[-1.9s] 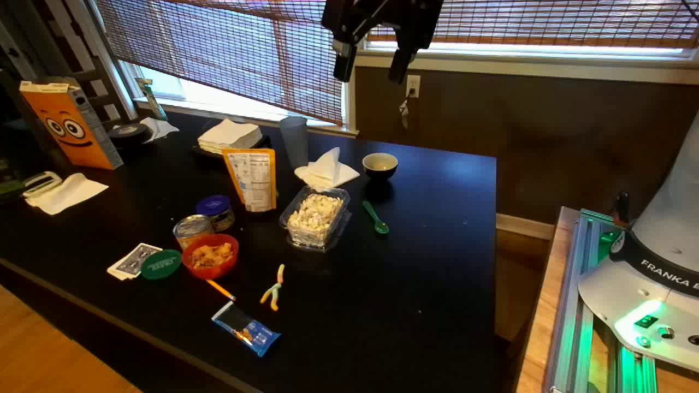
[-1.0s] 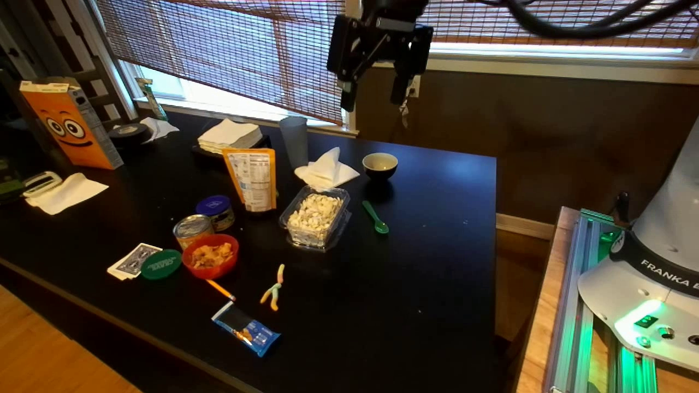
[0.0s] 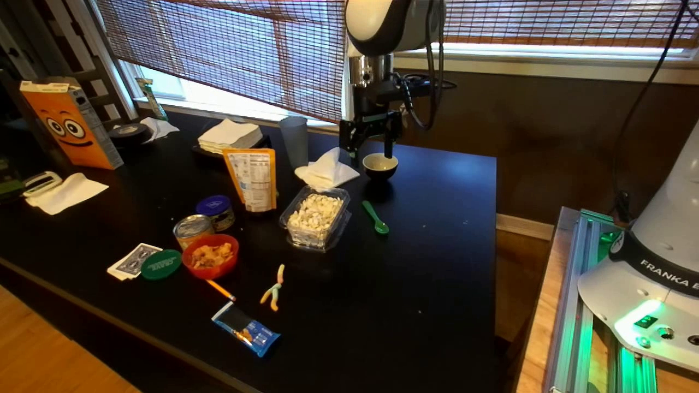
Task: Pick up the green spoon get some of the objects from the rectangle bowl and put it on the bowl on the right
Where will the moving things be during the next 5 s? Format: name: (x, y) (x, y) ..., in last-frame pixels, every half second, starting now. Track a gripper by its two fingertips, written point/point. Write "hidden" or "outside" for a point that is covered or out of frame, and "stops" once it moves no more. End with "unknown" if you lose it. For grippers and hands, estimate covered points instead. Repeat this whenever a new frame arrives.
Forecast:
green spoon: (376, 218) (376, 218) (376, 218) (376, 218) (376, 218) (376, 218) (377, 218) (375, 214) (358, 200) (345, 198) (343, 197)
gripper: (387, 157)/(357, 166) (393, 172)/(364, 181) (396, 177)/(367, 185) (401, 195)/(370, 203) (393, 206)/(363, 211) (386, 209)/(363, 213) (384, 215)/(372, 217) (378, 213)/(373, 214) (359, 191)/(353, 192) (345, 189)/(339, 188) (341, 185)/(335, 184)

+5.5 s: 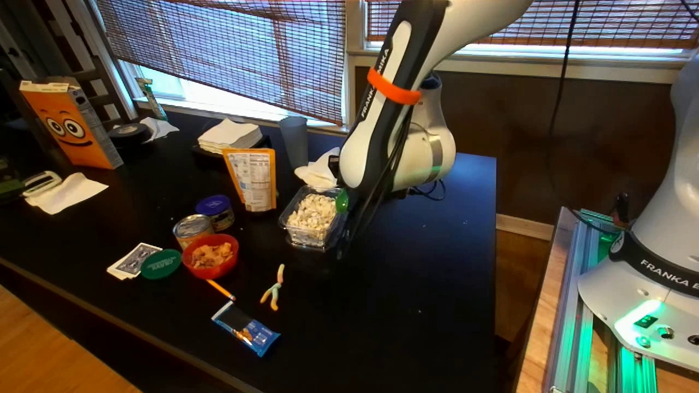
green spoon: (343, 196) hidden hidden hidden hidden hidden hidden hidden hidden (315, 204) (314, 204)
gripper: (346, 186)/(341, 185) (333, 183)/(327, 180) (331, 177)/(326, 175) (323, 178)/(318, 176) (326, 182)/(321, 181) (323, 193)/(317, 193) (320, 198)/(315, 198) (320, 202)/(315, 202) (320, 206)/(314, 205) stops

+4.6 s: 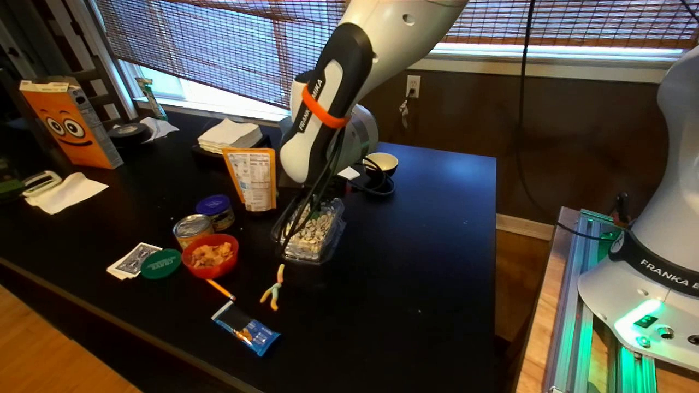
green spoon: (315, 204) (314, 204) (313, 201) (313, 192) (321, 180) (322, 178) (325, 152) (338, 137) (358, 134) (360, 134) (369, 135)
small clump of white popcorn: (311, 221) (311, 220) (310, 217) (309, 206) (317, 193) (319, 190) (321, 164) (335, 148) (354, 144) (356, 144) (365, 145)
gripper: (318, 208)/(313, 208) (317, 209)/(312, 208) (317, 207)/(312, 206) (318, 196)/(312, 194) (327, 179)/(321, 178) (327, 179)/(322, 178) (328, 157)/(323, 156) (346, 138)/(342, 137) (365, 139)/(361, 138) (366, 139)/(362, 138) (377, 140)/(373, 139)

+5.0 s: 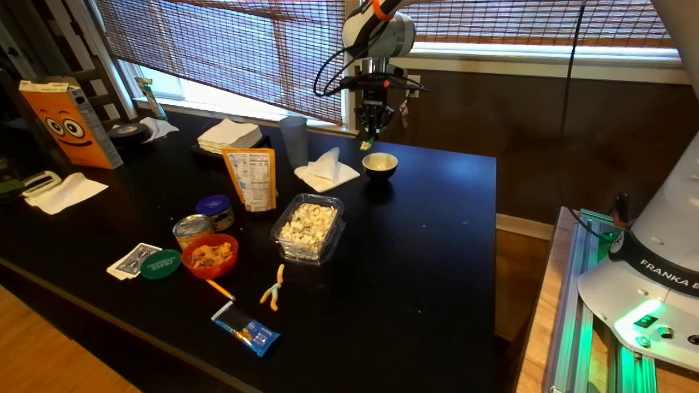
green spoon: (369, 135) (377, 141) (384, 146) (388, 149) (386, 148) (386, 141) (387, 133) (394, 139) (390, 153) (381, 176) (381, 200)
small clump of white popcorn: (365, 145) (374, 149) (379, 154) (382, 158) (382, 163) (380, 166) (380, 166) (380, 166) (380, 166) hidden hidden
gripper: (377, 140)/(373, 139) (388, 142)/(384, 141) (393, 145)/(390, 144) (397, 144)/(393, 143) (392, 139)/(389, 138) (392, 129)/(388, 127) (391, 122)/(387, 121) (397, 130)/(392, 131) (392, 144)/(387, 145) (377, 169)/(372, 172) (377, 195)/(374, 198)

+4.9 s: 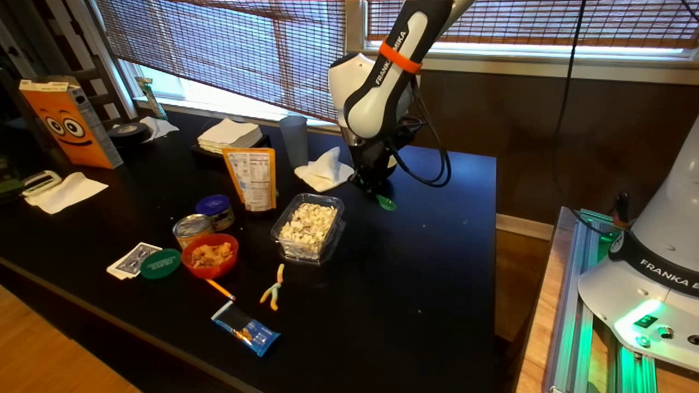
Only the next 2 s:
gripper: (377, 193)/(373, 196) (380, 202)/(377, 205) (379, 208)/(376, 211) (389, 180)/(376, 192) (392, 161)/(368, 173)

